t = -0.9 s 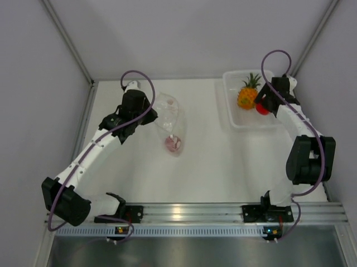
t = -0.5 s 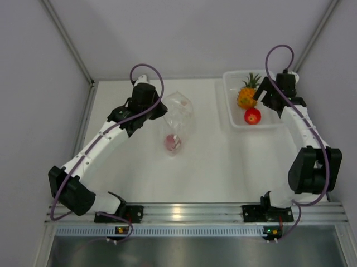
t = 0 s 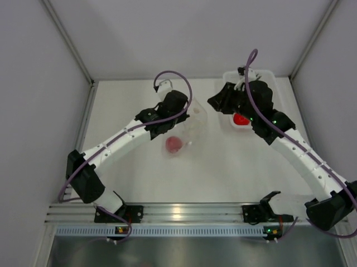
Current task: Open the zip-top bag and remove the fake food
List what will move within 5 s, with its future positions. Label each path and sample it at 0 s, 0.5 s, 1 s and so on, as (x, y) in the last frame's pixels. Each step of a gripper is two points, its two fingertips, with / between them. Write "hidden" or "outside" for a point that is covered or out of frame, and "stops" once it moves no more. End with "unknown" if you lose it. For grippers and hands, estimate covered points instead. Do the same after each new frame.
clear zip-top bag: (185, 127) (185, 137) (189, 138) (195, 142) (197, 145) (199, 146) (199, 147) (201, 148) (201, 148) (202, 145) (196, 147)
red toy apple: (242, 118) (245, 114) (252, 117) (257, 120) stops
dark red toy pomegranate: (173, 145) (180, 147) (187, 148) (196, 148) (200, 152) (202, 152) (200, 150) (203, 152) (205, 152) (197, 145) (190, 140)
robot's left gripper: (183, 113)/(183, 113) (188, 114)/(188, 114) (185, 117)/(185, 117) (175, 131)/(175, 131) (175, 143)/(175, 143) (176, 140)/(176, 140) (179, 140)/(179, 140) (179, 139)/(179, 139) (178, 139)/(178, 139) (178, 138)/(178, 138) (174, 130)/(174, 130)
robot's right gripper: (208, 100)/(213, 101) (188, 124)/(190, 124) (188, 127)/(190, 127) (200, 127)/(203, 127) (191, 149)/(205, 145) (193, 153)/(208, 149) (193, 147)/(210, 145) (197, 148)/(214, 146) (197, 150)/(213, 149) (190, 141)/(206, 140) (178, 139)/(195, 134)

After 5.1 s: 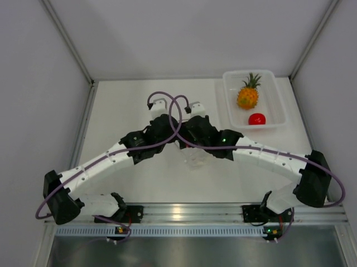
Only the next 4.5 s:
clear zip-top bag: (195, 148) (192, 144) (174, 130) (140, 123) (133, 121) (135, 108) (146, 107) (142, 105) stops
red toy apple: (257, 120) (257, 120) hidden (258, 119) (263, 118) (267, 115) stops
dark red toy pomegranate: (189, 140) (193, 129) (223, 105) (254, 107) (241, 114) (244, 118) stops
robot's left gripper: (174, 130)/(174, 130) (168, 128)/(168, 128) (151, 124)/(151, 124) (124, 107)/(124, 107) (119, 105)/(119, 105) (126, 87)/(126, 87) (137, 85)/(157, 84) (108, 121)/(130, 116) (108, 143)/(129, 140) (105, 143)/(126, 138)
robot's right gripper: (179, 139)/(195, 134) (181, 132)/(197, 126) (222, 100)/(238, 102) (249, 101)/(264, 107) (242, 102)/(261, 109) (242, 121)/(261, 125) (247, 131)/(267, 134) (250, 127)/(272, 128) (247, 132)/(269, 131) (247, 133)/(269, 133)

